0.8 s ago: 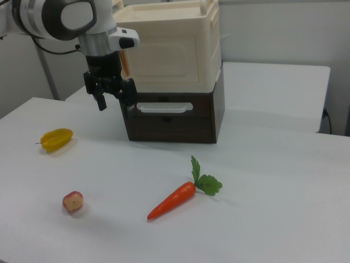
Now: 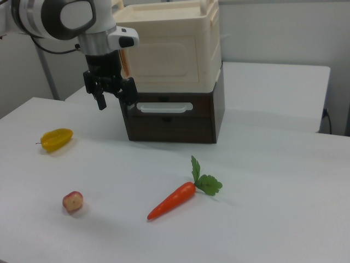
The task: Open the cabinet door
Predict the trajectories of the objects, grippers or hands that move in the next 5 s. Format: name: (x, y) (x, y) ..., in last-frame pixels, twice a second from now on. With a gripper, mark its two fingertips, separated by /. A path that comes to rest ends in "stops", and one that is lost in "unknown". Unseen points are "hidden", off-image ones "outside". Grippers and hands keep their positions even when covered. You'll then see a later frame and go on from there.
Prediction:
gripper: (129, 116)/(105, 109) (130, 116)/(105, 109) (133, 114)/(108, 107) (137, 109)/(112, 103) (143, 96)/(118, 90) (149, 82)/(125, 76) (143, 67)/(119, 62) (128, 62)/(105, 59) (129, 58)/(107, 55) (126, 62)/(113, 60) (125, 62)/(122, 62)

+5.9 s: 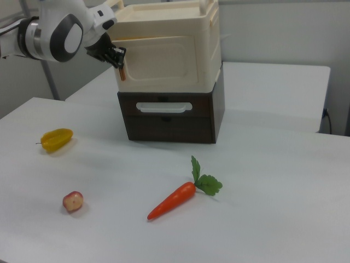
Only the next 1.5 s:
cream cabinet door with orange handle: (157, 62) (160, 69) (167, 74) (182, 77)
gripper: (122, 66)/(118, 66) (125, 80)/(118, 80) (146, 102)/(117, 98) (144, 118)/(115, 112)

